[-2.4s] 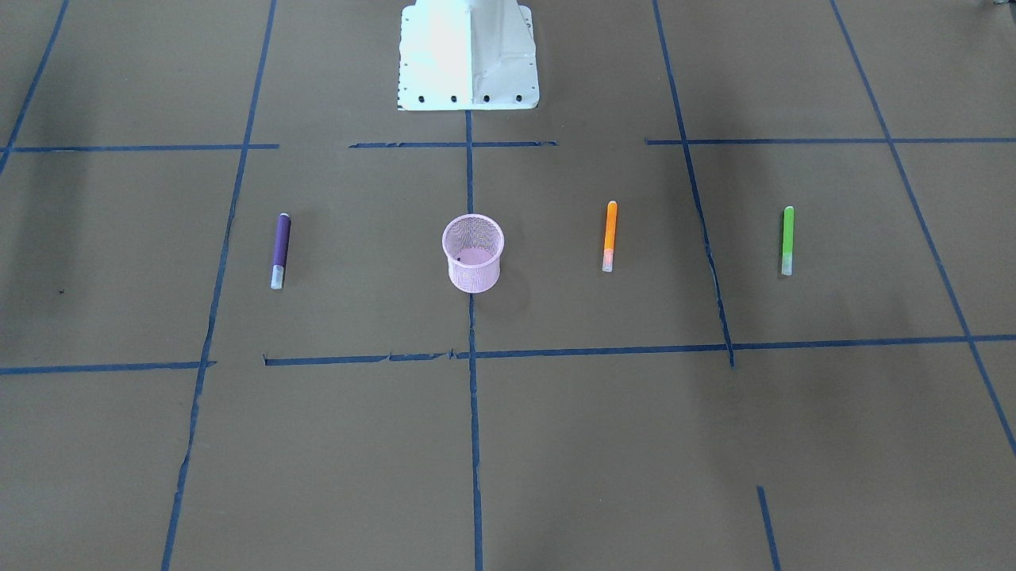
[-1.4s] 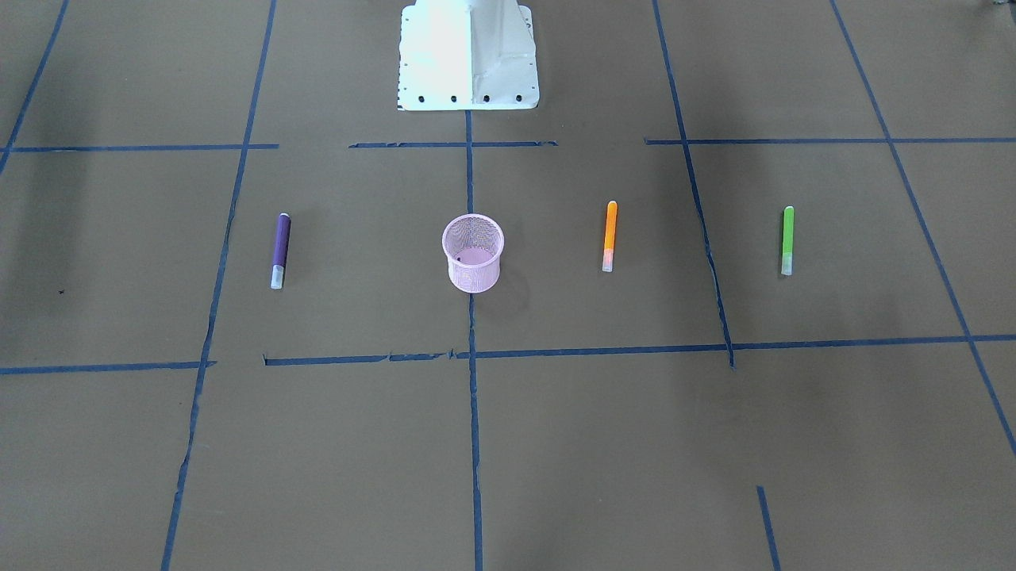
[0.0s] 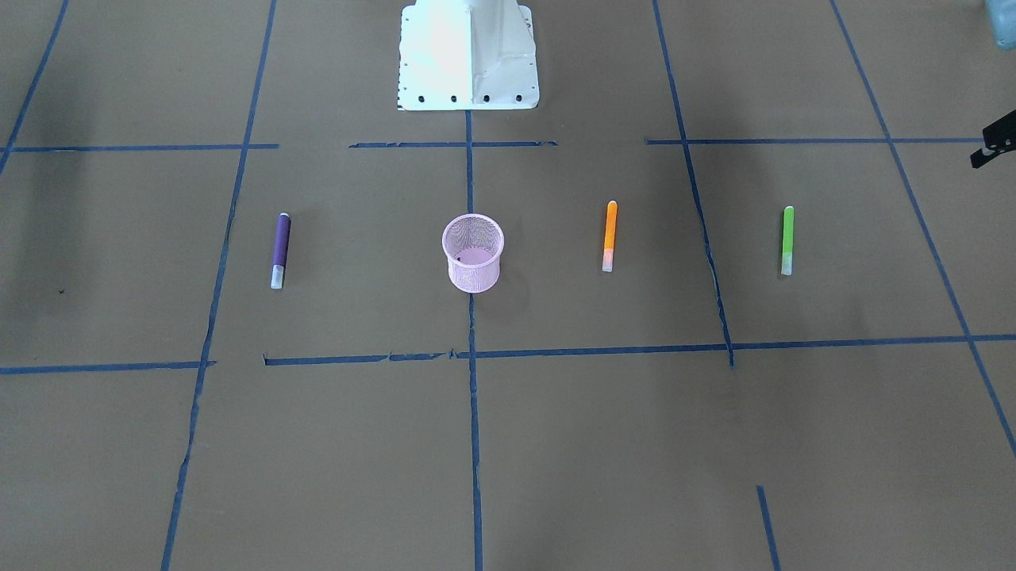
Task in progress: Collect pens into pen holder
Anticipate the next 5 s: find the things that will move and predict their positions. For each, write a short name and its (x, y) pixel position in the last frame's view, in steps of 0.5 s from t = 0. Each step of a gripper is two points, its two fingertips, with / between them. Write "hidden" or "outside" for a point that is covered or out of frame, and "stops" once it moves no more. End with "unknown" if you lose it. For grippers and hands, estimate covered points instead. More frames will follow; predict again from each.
green pen: (787, 239) (787, 239) (787, 239) (787, 239) (787, 239) (766, 237) (727, 233) (689, 229) (623, 225) (528, 220) (473, 227)
robot's left gripper: outside/(974, 163) (900, 198)/(848, 186) (818, 222)/(769, 214) (802, 234)/(755, 226) (796, 241)/(757, 231) (796, 244)/(771, 237) (785, 245)/(776, 243) (728, 241)/(718, 237) (605, 226)/(595, 220) (499, 216)/(488, 212) (476, 231)/(465, 228)

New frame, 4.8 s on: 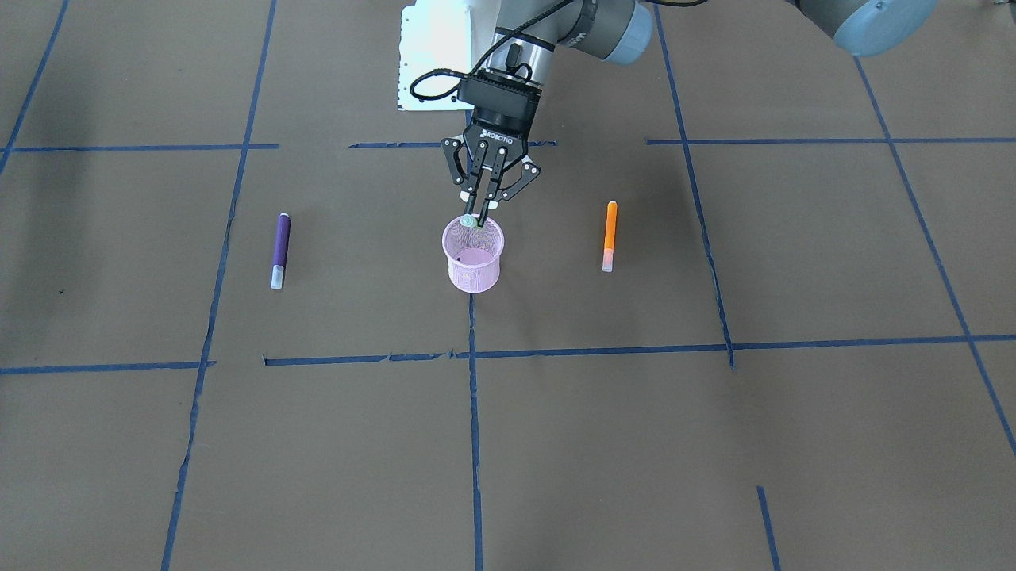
green pen: (473, 217) (473, 240) (473, 250) stops
robot's left gripper: (480, 225)/(469, 221) (470, 236)/(456, 231) (494, 239)/(440, 221) (562, 238)/(502, 219) (661, 228)/(600, 209) (726, 219)/(665, 201) (730, 219)/(669, 201) (731, 218)/(670, 200) (731, 217)/(669, 199) stops
robot's right gripper: outside outside outside outside outside outside outside outside outside outside (47, 259)/(37, 262)

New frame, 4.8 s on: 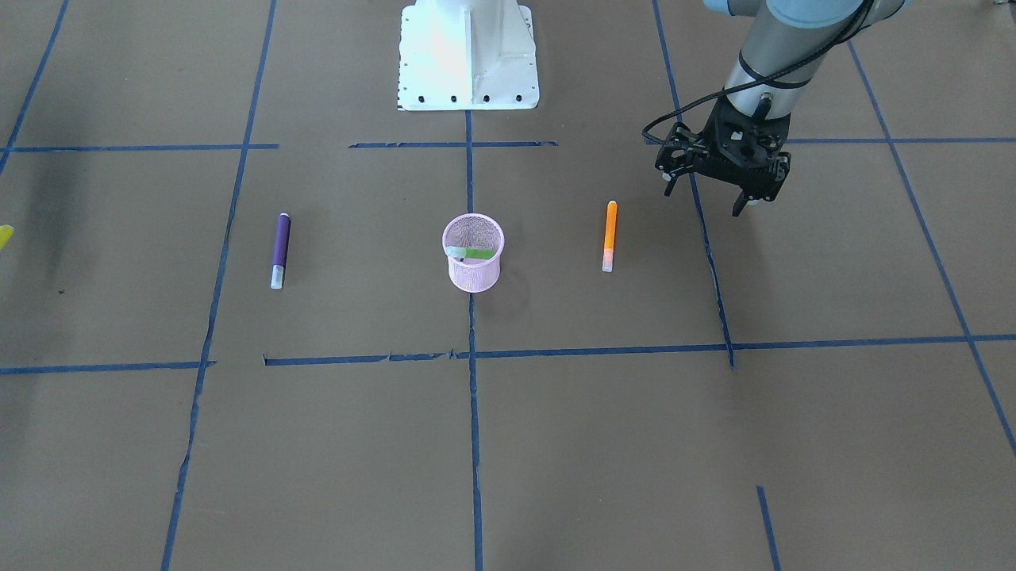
yellow pen: (2, 239) (142, 255) (252, 255) (345, 247) (438, 239) (462, 249) (470, 255) stops
robot's left gripper: (732, 211)/(671, 193) (739, 212)/(678, 193) (773, 219)/(712, 198) (833, 220)/(767, 206) (838, 219)/(772, 206) (838, 219)/(772, 206) (834, 220)/(769, 206) (751, 222)/(692, 208) (666, 226)/(614, 212) (650, 245)/(603, 232) (636, 248)/(600, 237)
robot's right gripper: (0, 264)/outside (135, 256)/(125, 260) (325, 262)/(315, 266) (436, 240)/(426, 243) (455, 240)/(445, 243) (470, 238)/(432, 248) (466, 220)/(410, 236) (388, 247)/(332, 258) (278, 243)/(221, 254) (227, 231)/(170, 242) (224, 229)/(167, 240)

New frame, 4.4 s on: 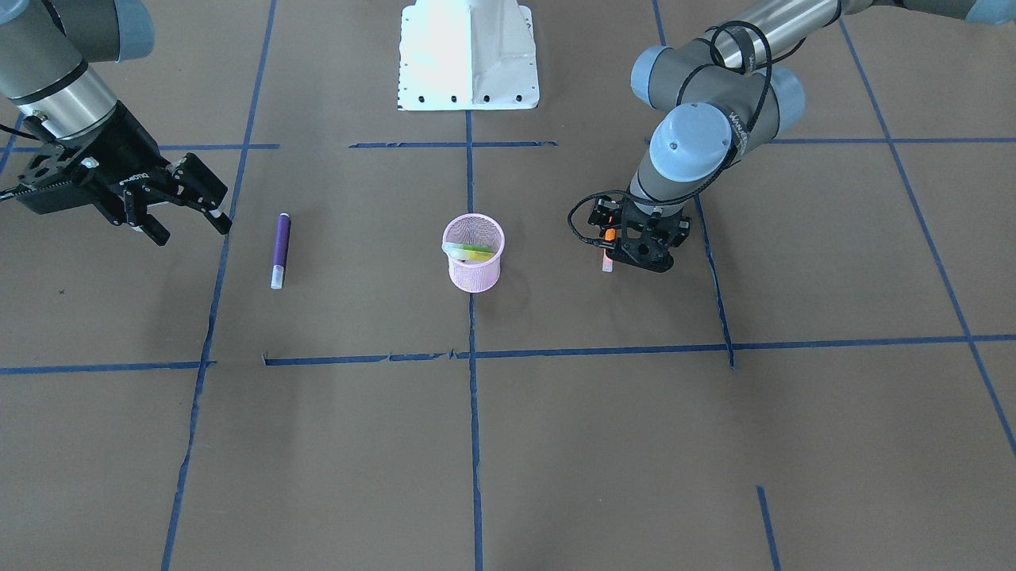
orange pen: (610, 236) (610, 236) (610, 236) (603, 237) (576, 239) (546, 239) (500, 230) (478, 231) (479, 243) stops
robot's left gripper: (651, 244)/(604, 231) (638, 248)/(600, 238) (625, 242)/(595, 233) (615, 239)/(605, 235) (595, 240)/(586, 236) (547, 242)/(537, 238) (494, 222)/(482, 218) (482, 240)/(471, 237) (524, 244)/(476, 232) (601, 250)/(542, 232) (719, 255)/(659, 235)
robot's right gripper: (228, 231)/(171, 242) (224, 229)/(167, 240) (224, 229)/(167, 240) (224, 229)/(167, 241) (223, 230)/(166, 241) (223, 230)/(166, 241) (221, 231)/(164, 242) (221, 229)/(164, 241) (216, 234)/(160, 243) (236, 236)/(181, 237) (280, 239)/(225, 237)

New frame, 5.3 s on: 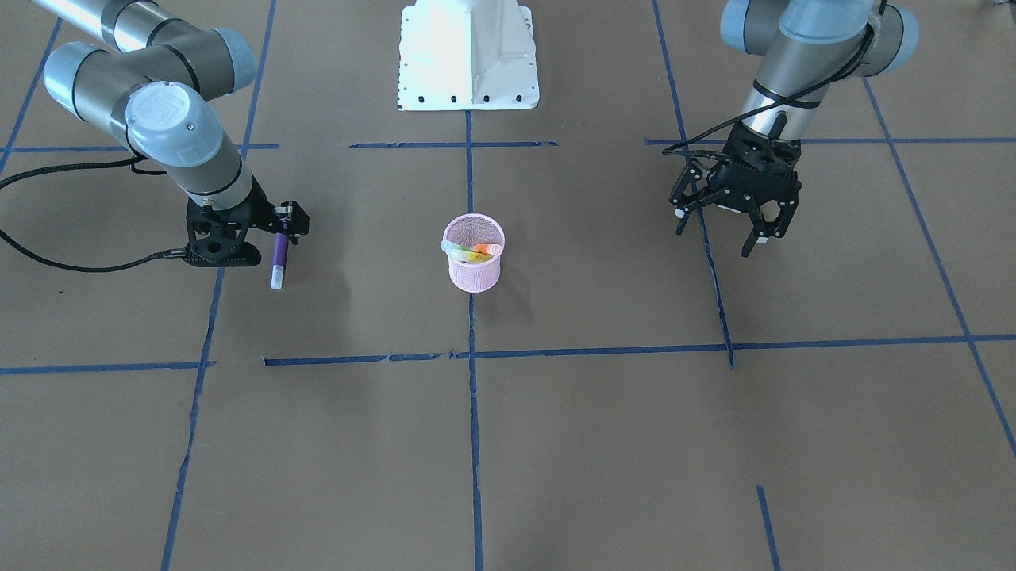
purple pen: (281, 251) (281, 251) (281, 251) (281, 251) (285, 249) (303, 242) (355, 236) (393, 232) (432, 228) (453, 237) (465, 245)
robot's right gripper: (297, 241)/(240, 241) (308, 256)/(251, 258) (306, 259)/(250, 259) (307, 257)/(257, 258) (292, 255)/(282, 255) (310, 243)/(299, 244) (371, 237)/(360, 237) (424, 231)/(413, 232) (441, 231)/(430, 231) (459, 241)/(448, 241) (476, 236)/(439, 237)

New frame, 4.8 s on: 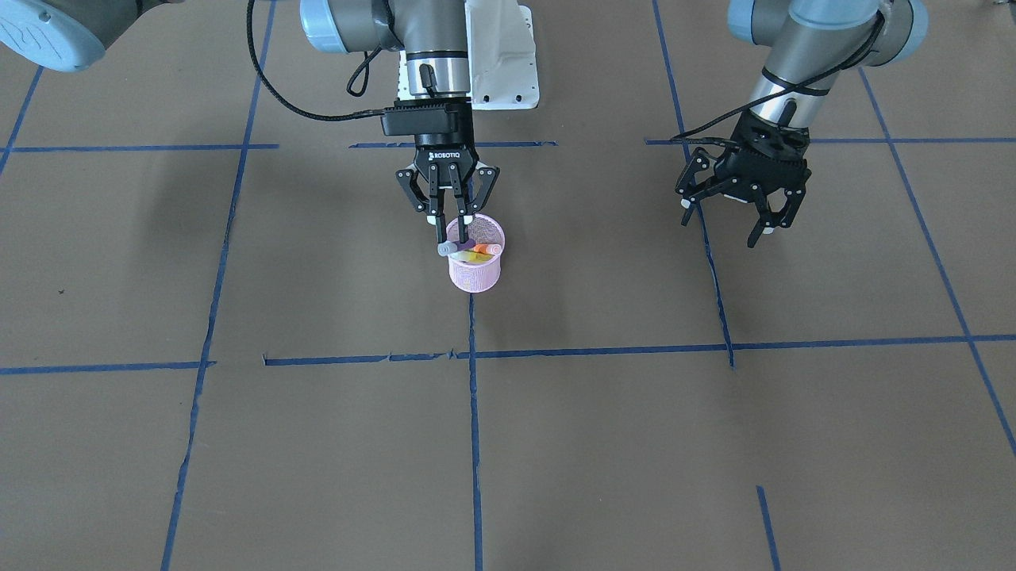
robot's left gripper: (747, 244)/(687, 224) (748, 244)/(688, 224) (790, 245)/(730, 226) (887, 259)/(824, 241) (995, 254)/(935, 241) outside outside outside outside outside outside/(1013, 190)
robot's right gripper: (464, 242)/(447, 242) (487, 222)/(433, 225) (436, 234)/(375, 236) (303, 261)/(240, 263) (143, 258)/(75, 264) outside outside outside outside outside outside

